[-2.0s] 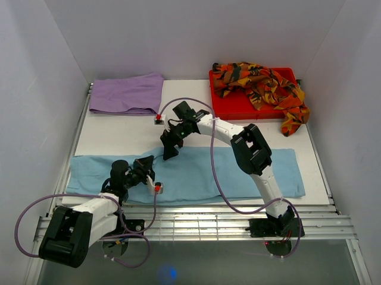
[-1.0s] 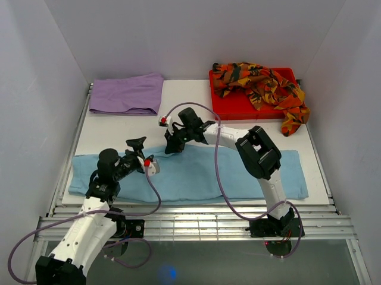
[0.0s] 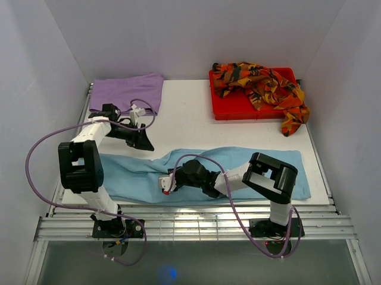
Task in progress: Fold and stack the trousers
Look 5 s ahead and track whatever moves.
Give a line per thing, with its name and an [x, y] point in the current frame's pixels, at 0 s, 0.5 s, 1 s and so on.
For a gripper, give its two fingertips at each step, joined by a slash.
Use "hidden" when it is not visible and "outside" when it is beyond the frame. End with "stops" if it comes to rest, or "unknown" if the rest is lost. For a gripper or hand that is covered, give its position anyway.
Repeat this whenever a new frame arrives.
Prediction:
light blue trousers: [193, 176] [193, 176] [193, 176] [189, 169] [188, 166] stops
robot's left gripper: [148, 146]/[154, 149] [159, 160]/[163, 164] [161, 159]/[161, 159] [157, 137]/[157, 137] [157, 133]/[157, 133] stops
robot's right gripper: [167, 170]/[167, 170] [167, 172]/[167, 172] [170, 176]/[169, 163] [186, 170]/[188, 155] [199, 176]/[199, 174] [169, 165]/[169, 160] [157, 184]/[157, 178] [156, 182]/[156, 175] [156, 183]/[156, 175] [156, 184]/[156, 175] [158, 182]/[158, 182]

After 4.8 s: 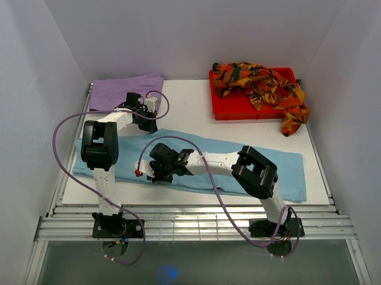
robot's left gripper: [157, 132]/[157, 132] [157, 132]/[157, 132] [157, 132]/[157, 132] [150, 127]/[159, 129] [140, 132]/[150, 136] [122, 135]/[132, 134] [123, 135]/[134, 134] [120, 136]/[130, 134] [82, 147]/[92, 143] [70, 167]/[80, 163] [76, 176]/[84, 173]
robot's right gripper: [158, 181]/[158, 181] [157, 183]/[157, 183] [155, 186]/[155, 185] [190, 148]/[193, 138] [273, 162]/[279, 160] [293, 192]/[299, 192] [296, 201]/[304, 201] [297, 201]/[300, 201] [307, 193]/[307, 193] [309, 192]/[309, 192] [312, 188]/[312, 188]

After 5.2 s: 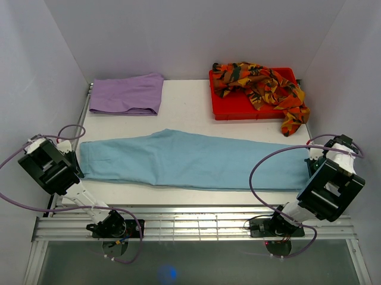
light blue trousers: [194, 162] [195, 163] [195, 164] [196, 165] [196, 165] [196, 165] [192, 164] [186, 162] [178, 162] [173, 162] [170, 162]
robot's left gripper: [81, 177]/[83, 176] [82, 178]/[82, 178] [82, 178]/[82, 178] [82, 178]/[82, 178] [75, 166]/[87, 162] [80, 159]/[93, 155] [82, 153]/[97, 148] [87, 150]/[102, 146] [95, 162]/[110, 157] [98, 168]/[112, 162] [100, 174]/[115, 168]
robot's right gripper: [312, 187]/[312, 187] [316, 185]/[316, 185] [316, 195]/[316, 195] [315, 197]/[318, 197] [311, 179]/[322, 180] [306, 185]/[314, 186] [313, 174]/[313, 174] [291, 151]/[292, 151] [228, 145]/[229, 145] [198, 146]/[198, 146] [182, 155]/[182, 155]

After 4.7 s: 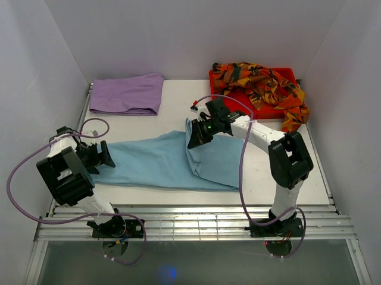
robot's left gripper: [99, 172]/[114, 166] [100, 174]/[115, 168] [99, 177]/[115, 172] [99, 177]/[115, 173] [100, 175]/[116, 170] [122, 141]/[136, 142] [160, 152]/[167, 153] [165, 166]/[168, 166] [166, 165]/[169, 164] [158, 167]/[164, 167] [166, 156]/[170, 156]
robot's right gripper: [188, 147]/[189, 147] [179, 158]/[179, 158] [174, 158]/[175, 158] [171, 159]/[171, 159] [163, 161]/[173, 161] [209, 131]/[219, 128] [234, 160]/[244, 161] [227, 180]/[232, 181] [235, 172]/[235, 172] [234, 179]/[234, 179] [235, 180]/[235, 180]

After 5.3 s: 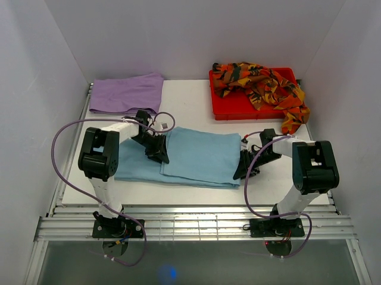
robot's left gripper: [165, 163]/[169, 162] [170, 161]/[170, 161] [168, 171]/[168, 171] [166, 158]/[166, 158] [162, 174]/[162, 174] [155, 162]/[162, 163] [160, 160]/[165, 159] [157, 157]/[164, 156] [165, 153]/[165, 153] [165, 149]/[165, 149] [165, 148]/[165, 148]

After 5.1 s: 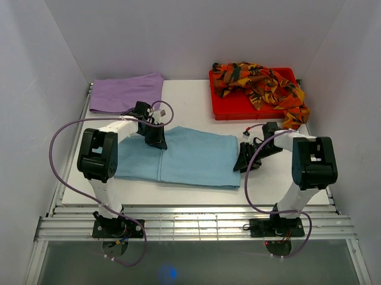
light blue trousers: [168, 158] [168, 157] [187, 155] [192, 153] [183, 153] [180, 155] [176, 156] [174, 157] [172, 157] stops
robot's left gripper: [164, 148]/[167, 148] [140, 136]/[152, 132] [107, 155]/[120, 151] [119, 160]/[126, 157] [130, 157]/[130, 157] [135, 159]/[135, 159] [138, 164]/[138, 164] stops
robot's right gripper: [233, 170]/[239, 172] [236, 170]/[236, 170] [262, 159]/[262, 159] [247, 141]/[247, 141] [209, 131]/[209, 131] [172, 139]/[172, 139] [159, 149]/[159, 149] [150, 153]/[150, 153] [145, 150]/[145, 150] [142, 153]/[142, 153] [140, 155]/[140, 155]

